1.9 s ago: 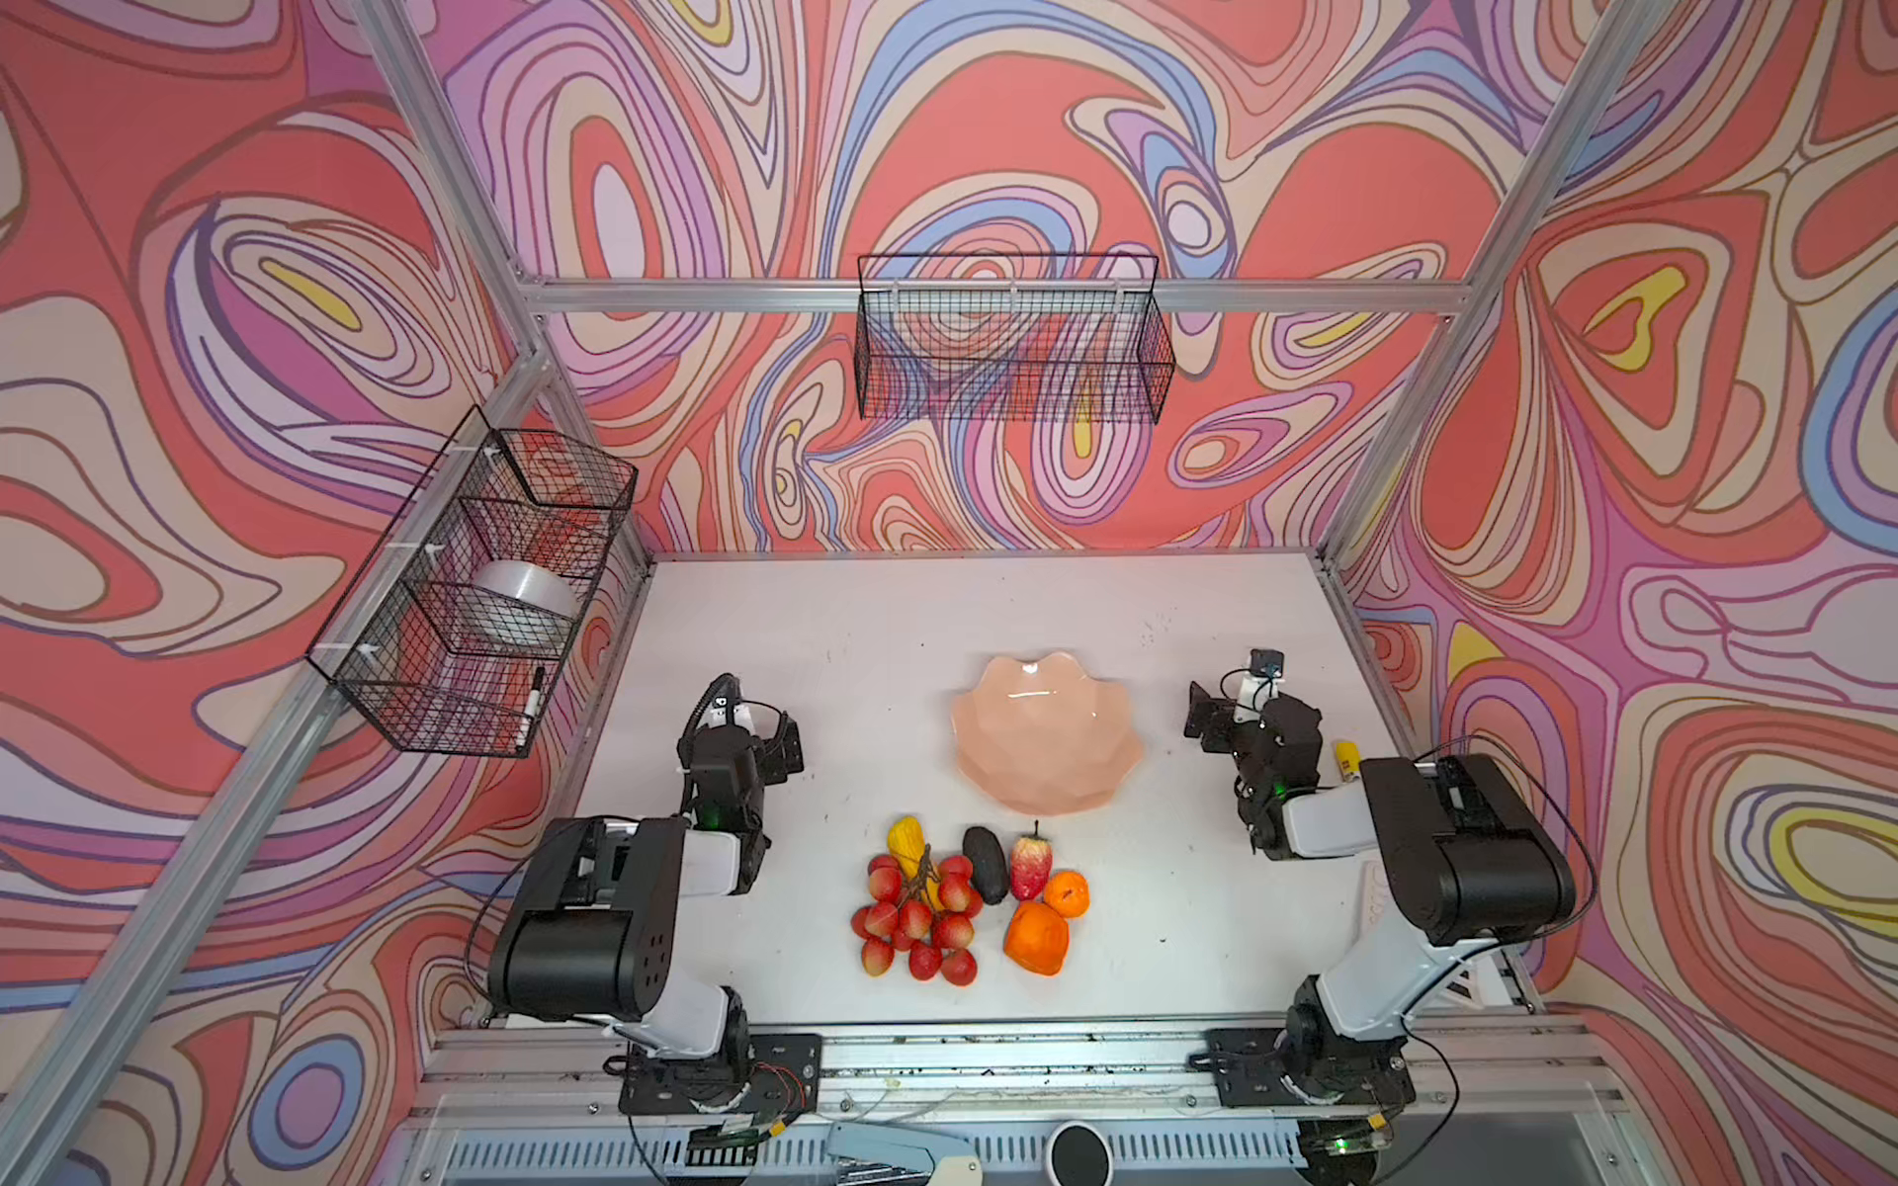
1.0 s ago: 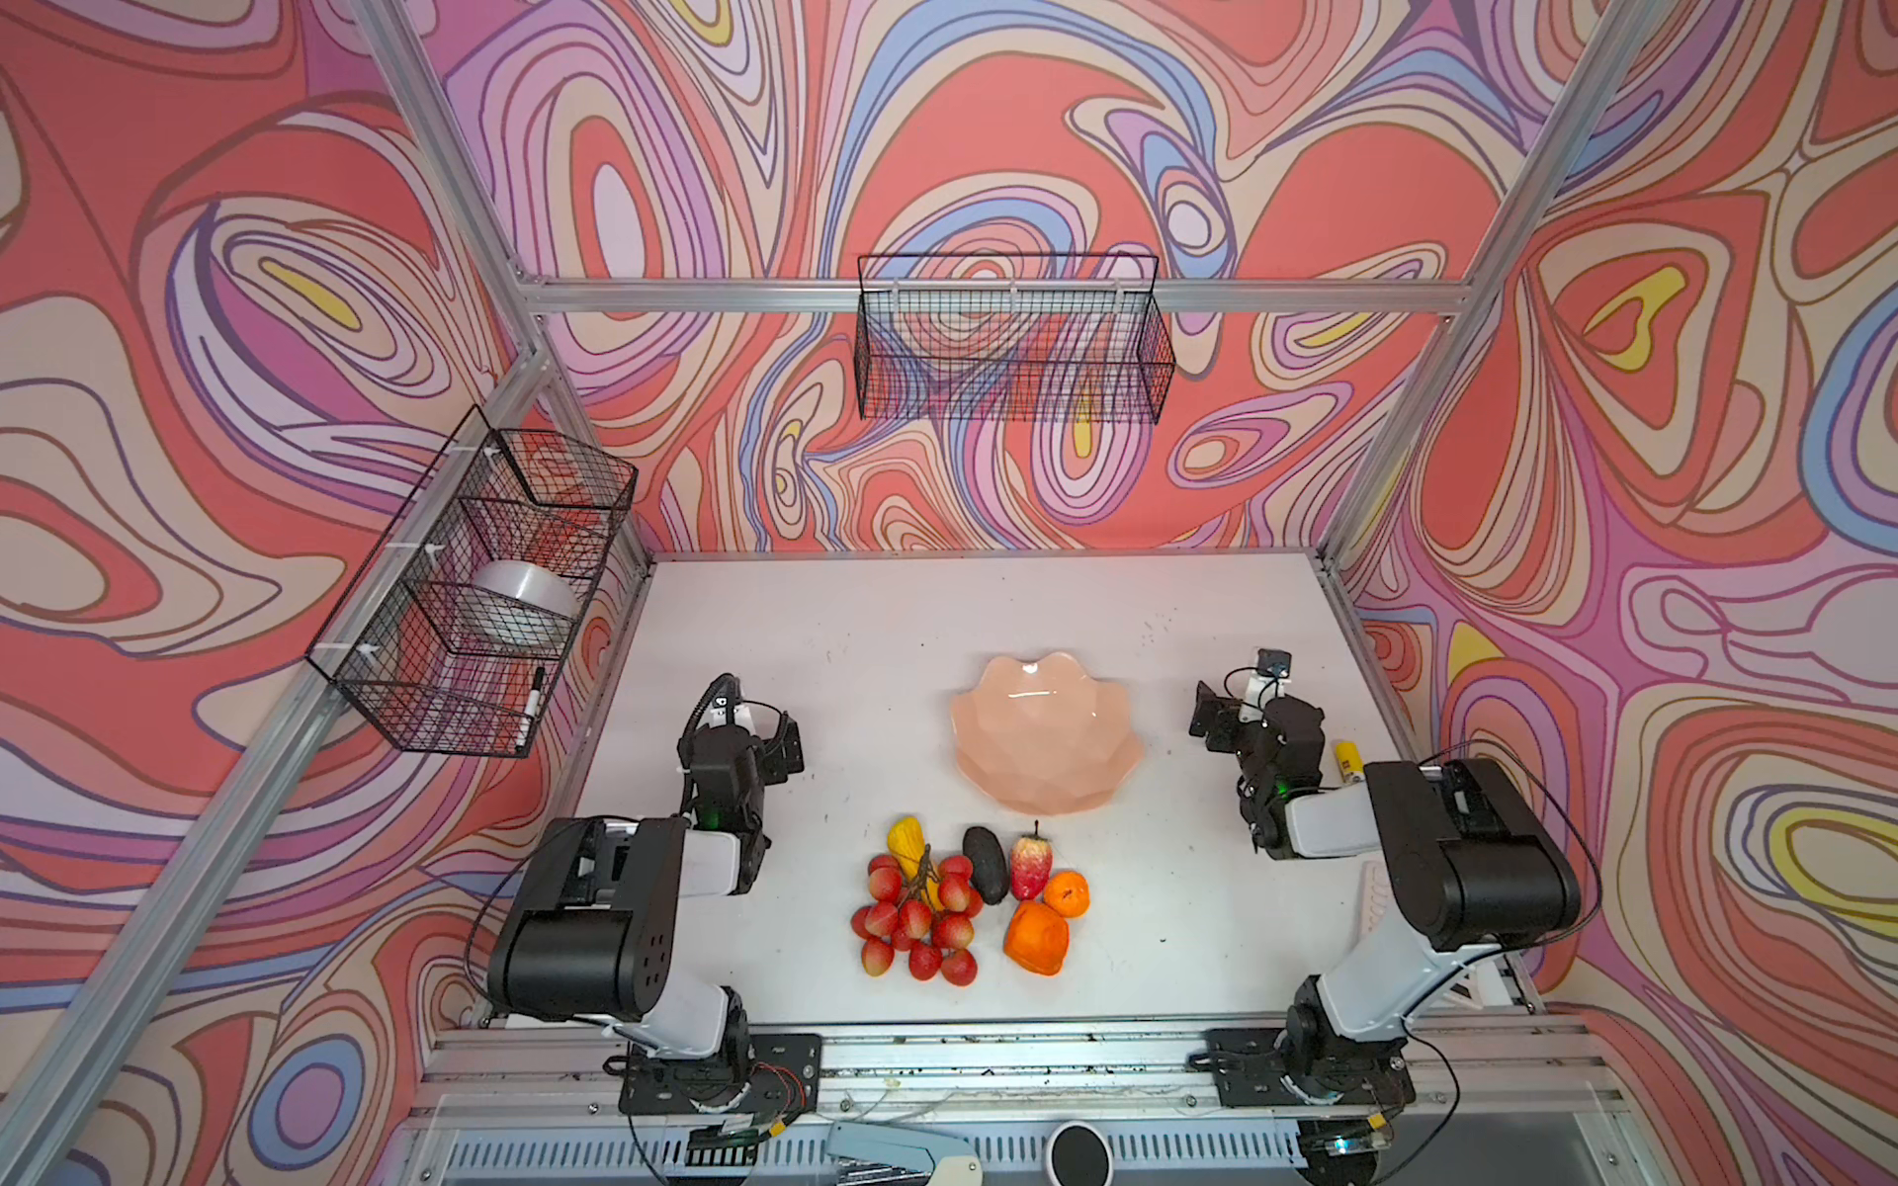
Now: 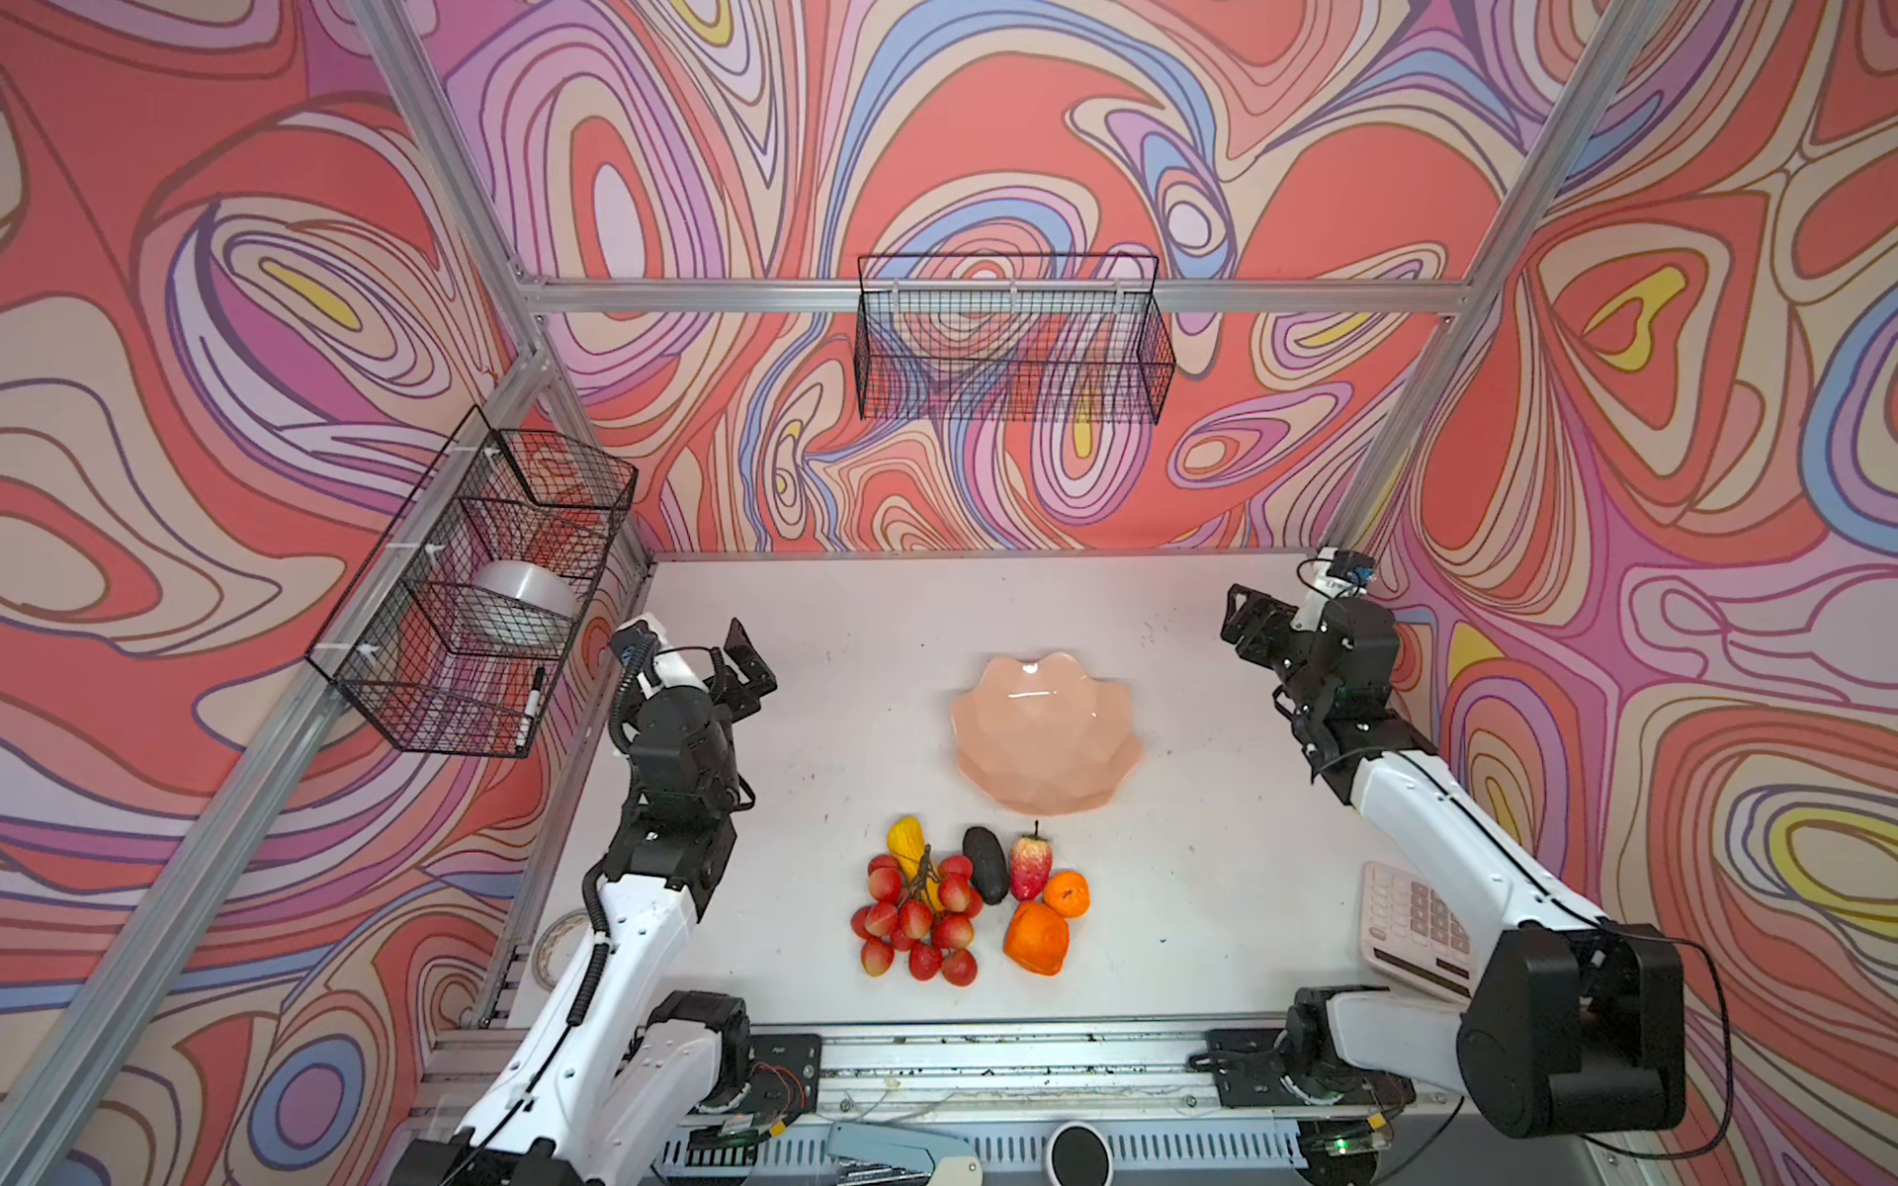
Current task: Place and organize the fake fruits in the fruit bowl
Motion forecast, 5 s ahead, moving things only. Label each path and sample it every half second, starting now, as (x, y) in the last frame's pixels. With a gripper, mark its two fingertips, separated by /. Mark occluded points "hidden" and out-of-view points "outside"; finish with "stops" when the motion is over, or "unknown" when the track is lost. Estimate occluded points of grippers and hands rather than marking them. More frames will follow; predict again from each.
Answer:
small orange tangerine: (1065, 892) (1065, 892) (1066, 890) (1088, 858) (1076, 757) (1052, 715) stops
bunch of red fruits: (916, 919) (916, 919) (916, 919) (916, 919) (916, 919) (916, 919) (916, 919) (916, 919) (916, 919) (914, 909) (906, 871)
robot's left gripper: (657, 662)/(735, 625) (662, 700)/(738, 661) (661, 705)/(736, 665) (663, 713)/(737, 672) (688, 728)/(757, 689) (705, 740)/(772, 707) (741, 751)/(803, 730) (849, 792)/(907, 797) (903, 849)/(948, 868) (926, 853)/(937, 857) (902, 831)/(905, 831)
robot's right gripper: (1231, 590)/(1284, 611) (1072, 811)/(1124, 814) (1054, 880)/(1096, 882) (1067, 874)/(1087, 875) (1072, 713)/(1093, 715) (1040, 711)/(1059, 712) (1027, 697)/(1072, 700) (1055, 622)/(1112, 633) stops

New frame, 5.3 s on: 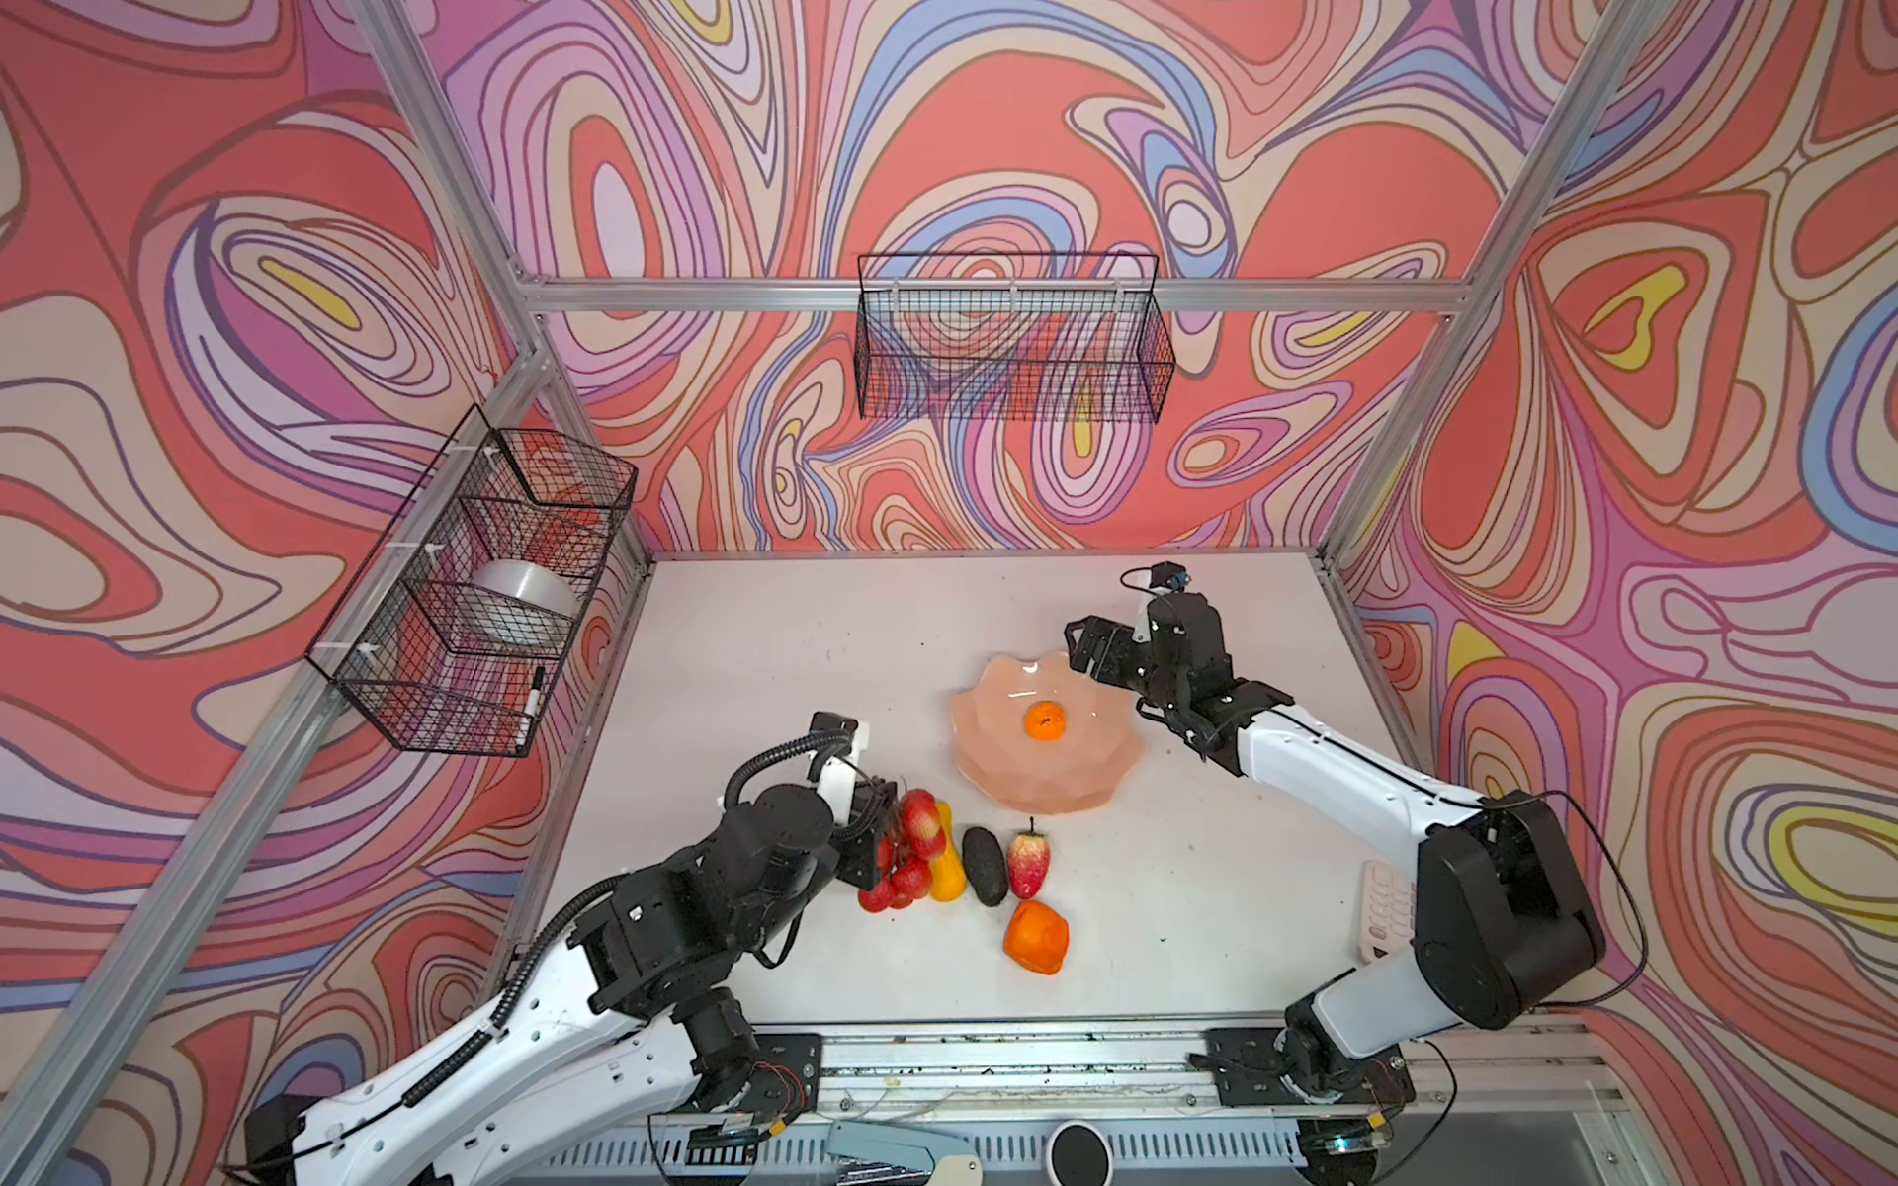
bunch of red fruits: (902, 851) (987, 756) (1026, 732) stops
large orange fruit: (1035, 937) (1035, 937) (1035, 937) (1035, 937) (1035, 937) (1039, 937) (1065, 917) (1104, 843) (1118, 740) (1096, 732) (1090, 738)
robot's left gripper: (888, 786)/(891, 787) (977, 683)/(979, 684) (1042, 665)/(1045, 667) (1009, 655)/(1054, 674) (890, 619)/(969, 626) (765, 758)/(837, 732) (759, 776)/(828, 744) (795, 790)/(859, 763) (857, 810)/(915, 793) (900, 823)/(958, 811) (931, 823)/(959, 817)
robot's right gripper: (1069, 628)/(1124, 644) (1113, 612)/(1171, 633) (1131, 628)/(1190, 650) (1131, 653)/(1190, 672) (1061, 817)/(1120, 809) (1016, 921)/(1072, 900) (1029, 918)/(1057, 910) (1106, 782)/(1140, 784) (1104, 717)/(1134, 724) (1075, 709)/(1120, 720) (1110, 649)/(1164, 663)

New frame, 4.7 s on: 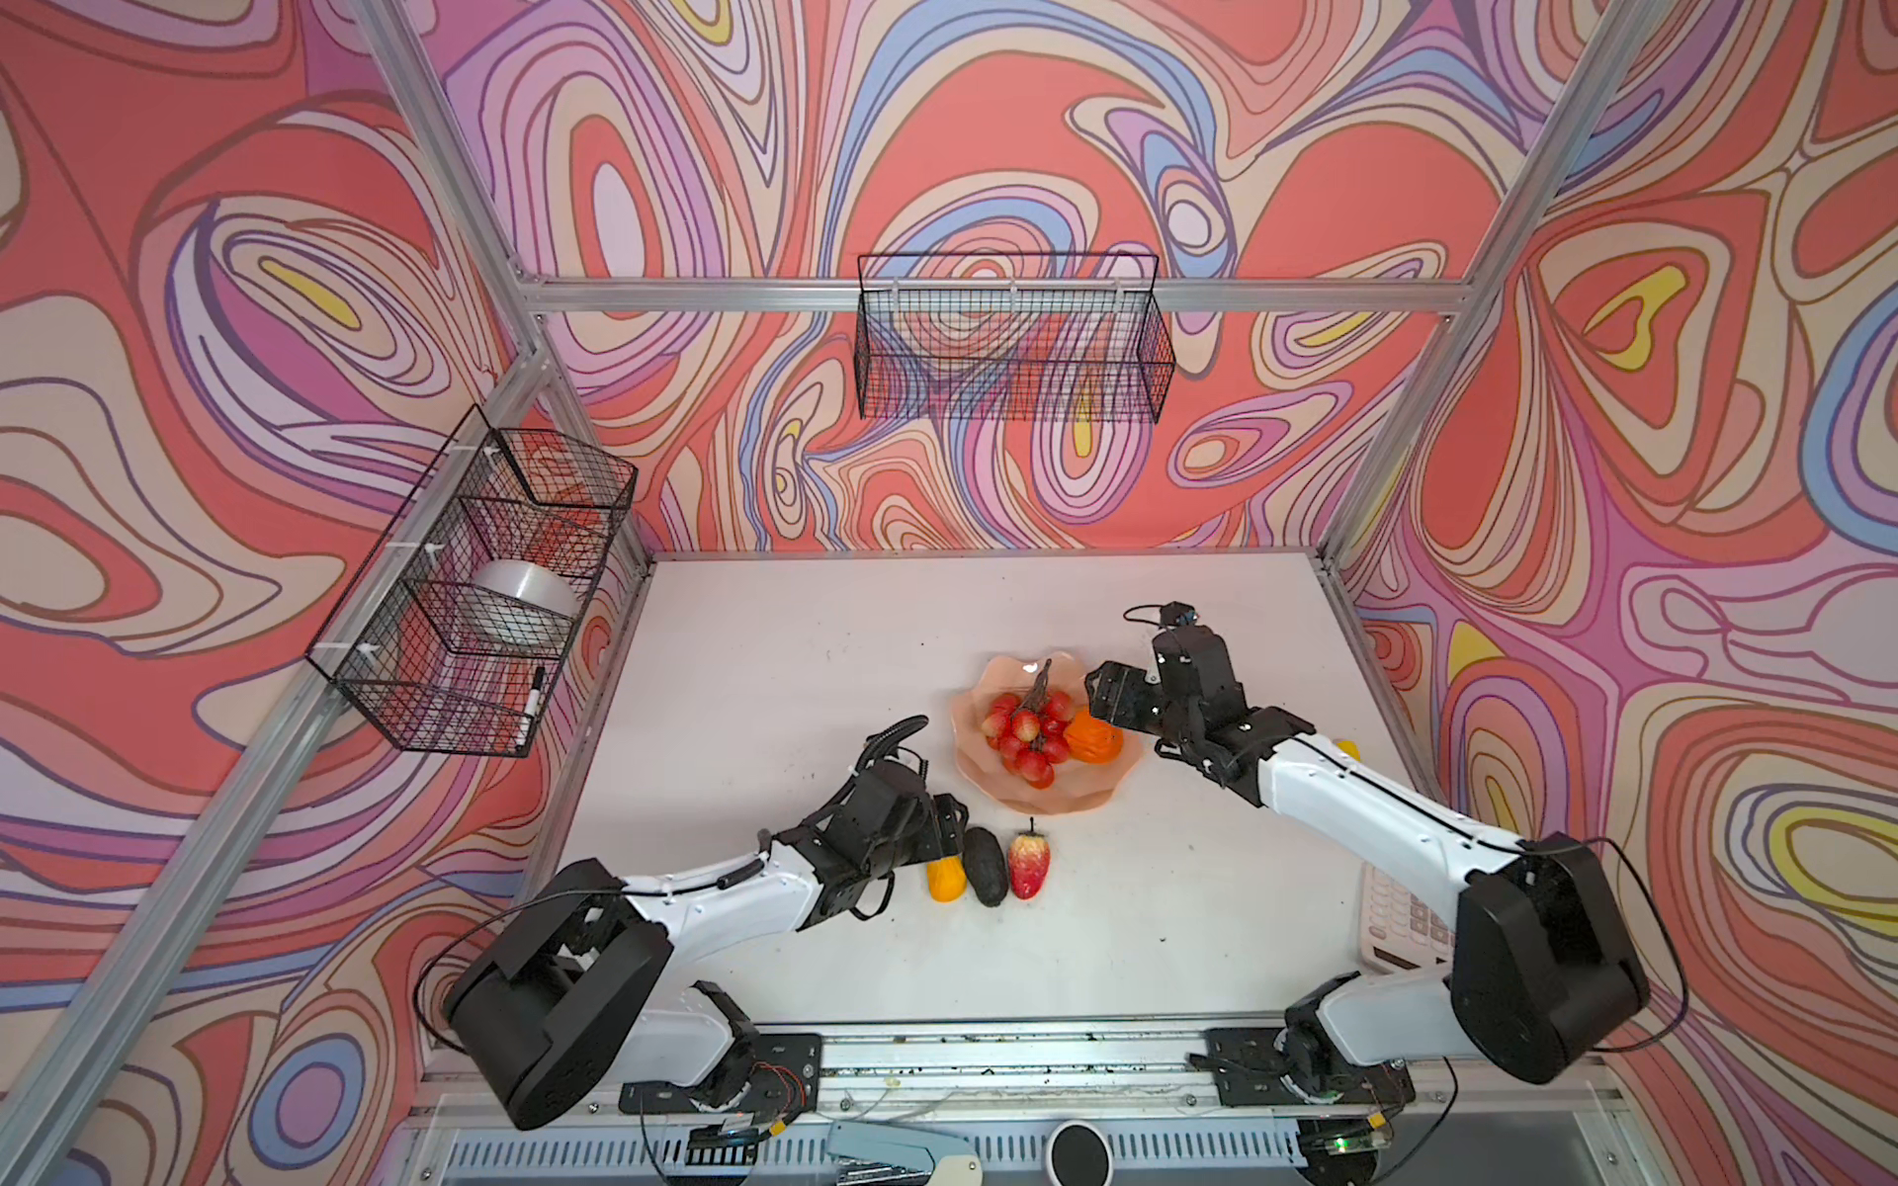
long yellow fruit: (940, 851) (943, 851) (962, 805) (979, 771) (988, 764) stops
red and yellow fruit: (1029, 863) (1041, 863) (1041, 863) (1041, 863) (1041, 863) (1041, 863) (1040, 863) (1046, 861) (1085, 849) (1097, 808) (1082, 781)
robot's left gripper: (909, 824)/(964, 814) (928, 821)/(948, 817) (935, 736)/(957, 734) (965, 742)/(985, 738) (963, 728)/(1010, 715) (871, 689)/(932, 668) (763, 780)/(825, 748) (751, 810)/(811, 774) (775, 805)/(834, 771) (781, 800)/(838, 768) (812, 796)/(870, 773)
robot's right gripper: (1088, 679)/(1139, 692) (1113, 648)/(1166, 662) (1115, 647)/(1169, 662) (1128, 653)/(1182, 668) (1125, 666)/(1178, 680) (1043, 830)/(1094, 825) (1022, 868)/(1071, 863) (1024, 857)/(1044, 854) (1084, 854)/(1107, 853) (1071, 791)/(1095, 791) (1062, 773)/(1087, 772)

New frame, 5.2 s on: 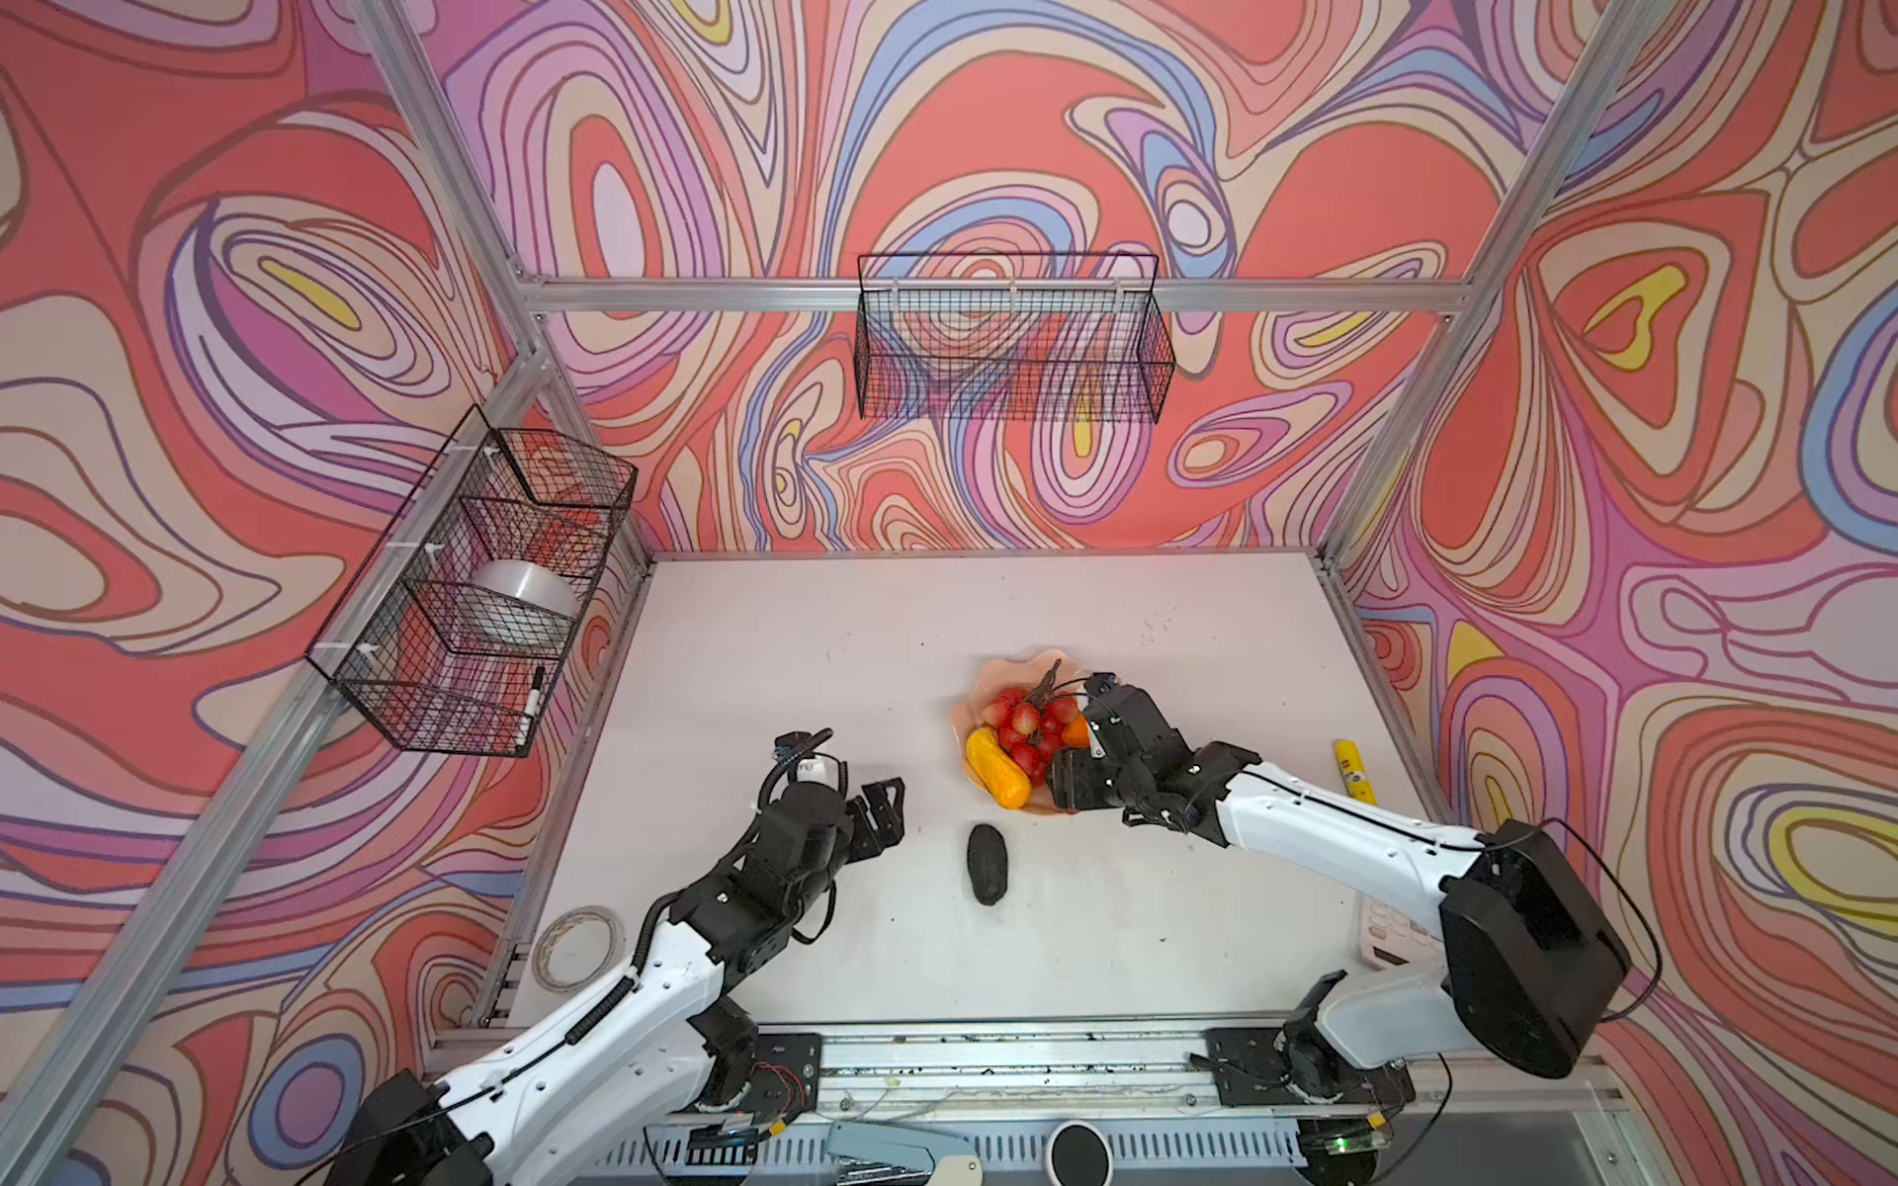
dark avocado: (988, 863) (988, 863) (988, 863) (981, 856) (973, 824) (1009, 752) (1047, 748) stops
robot's left gripper: (842, 801)/(898, 785) (919, 837)/(973, 840) (955, 861)/(1009, 868) (970, 872)/(992, 874) (942, 844)/(967, 849) (1004, 743)/(1028, 754) (1041, 743)/(1062, 756) (1022, 740)/(1066, 764) (970, 630)/(1050, 661) (708, 752)/(790, 744) (708, 740)/(782, 731)
robot's right gripper: (1047, 774)/(1093, 771) (1118, 681)/(1176, 694) (1112, 693)/(1168, 707) (1112, 692)/(1168, 706) (1111, 696)/(1167, 712) (1127, 694)/(1185, 712) (1135, 701)/(1194, 720) (1135, 701)/(1194, 720) (1116, 666)/(1179, 675) (1202, 696)/(1273, 711) (1211, 695)/(1279, 707)

